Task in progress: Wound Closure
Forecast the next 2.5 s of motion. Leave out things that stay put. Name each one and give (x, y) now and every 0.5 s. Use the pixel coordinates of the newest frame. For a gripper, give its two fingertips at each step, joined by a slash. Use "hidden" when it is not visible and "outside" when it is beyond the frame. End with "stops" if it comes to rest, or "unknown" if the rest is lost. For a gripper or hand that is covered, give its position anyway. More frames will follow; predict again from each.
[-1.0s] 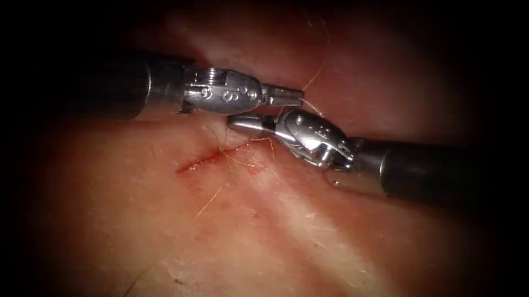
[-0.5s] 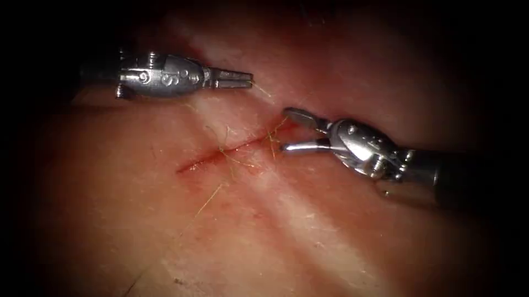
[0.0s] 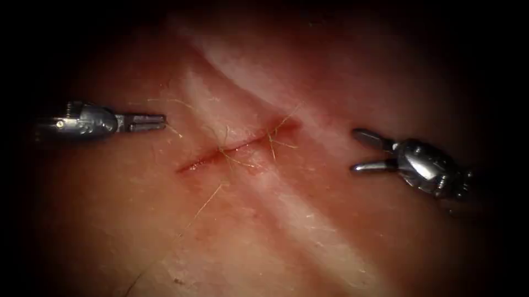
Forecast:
suture needle with thread: (171, 129) (182, 112) (186, 108) stops
left gripper: (165, 119)/(165, 126) (100, 111)/(101, 161) (55, 109)/(58, 173) (218, 102)/(220, 164) (213, 102)/(213, 161) (215, 105)/(215, 163)
right gripper: (353, 132)/(350, 168) (356, 136)/(355, 172) (360, 138)/(358, 174) (347, 101)/(341, 140) (335, 118)/(330, 159) (336, 121)/(330, 162)

